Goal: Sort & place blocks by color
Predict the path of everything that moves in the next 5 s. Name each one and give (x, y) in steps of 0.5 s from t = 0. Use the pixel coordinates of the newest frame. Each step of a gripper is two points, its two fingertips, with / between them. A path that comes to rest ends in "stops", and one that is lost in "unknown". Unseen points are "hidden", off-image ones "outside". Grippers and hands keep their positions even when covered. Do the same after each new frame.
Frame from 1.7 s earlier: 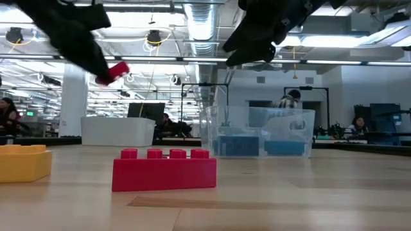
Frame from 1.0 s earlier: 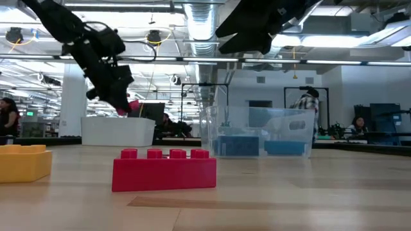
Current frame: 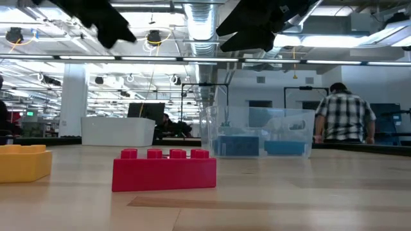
blue block: hidden hidden hidden hidden hidden (148, 14) (214, 43) (233, 94) (252, 144) stops
robot's left gripper: (136, 42)/(129, 30) (24, 41)/outside outside outside outside (150, 6)/(144, 1) (221, 58)/(220, 56) (240, 85)/(238, 81) (196, 55)/(184, 33) (175, 115)/(156, 96) (178, 174)/(169, 188)
robot's right gripper: (217, 34)/(223, 50) (218, 30)/(223, 47) (218, 29)/(223, 47) (217, 27)/(222, 46) outside/(216, 15) outside outside outside outside outside outside

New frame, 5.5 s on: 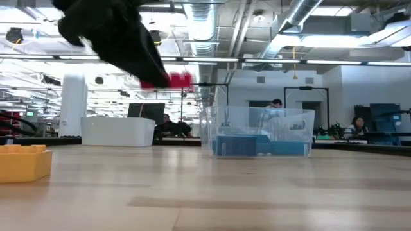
red block: (166, 81) (141, 89) (116, 97) hidden hidden hidden hidden hidden hidden hidden hidden
yellow block: (14, 164) (14, 164) (14, 164) (14, 164) (14, 164) (14, 164) (14, 164) (14, 164) (14, 164) (38, 160) (230, 19)
robot's left gripper: (169, 92)/(167, 93) (119, 81)/(123, 81) (109, 98)/(114, 98) (118, 100)/(129, 99) (136, 34)/(134, 24) (121, 14)/(119, 9) (118, 15)/(116, 10) (118, 15)/(116, 10) (118, 15)/(116, 10) (118, 16)/(116, 11) (117, 20)/(115, 15)
robot's right gripper: outside outside outside outside outside (62, 15)/(92, 47) outside/(47, 135) (45, 172)/(86, 164) outside/(44, 163) (50, 170)/(64, 164) (244, 26)/(236, 40)

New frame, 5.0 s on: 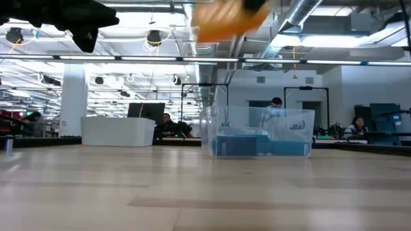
yellow block: (230, 19) (367, 1) hidden hidden hidden hidden hidden hidden hidden hidden hidden
robot's left gripper: (117, 20)/(115, 15) (116, 21)/(114, 16) (117, 24)/(115, 19) (115, 29)/(113, 25) (116, 30)/(114, 26) (115, 26)/(113, 22) outside outside outside outside (101, 49)/(101, 49)
robot's right gripper: (244, 26)/(236, 40) outside outside outside outside/(316, 1) (319, 34)/(330, 50) (320, 11)/(320, 18) (291, 30)/(291, 30) (319, 33)/(319, 33) (317, 66)/(317, 66) (317, 66)/(317, 67)

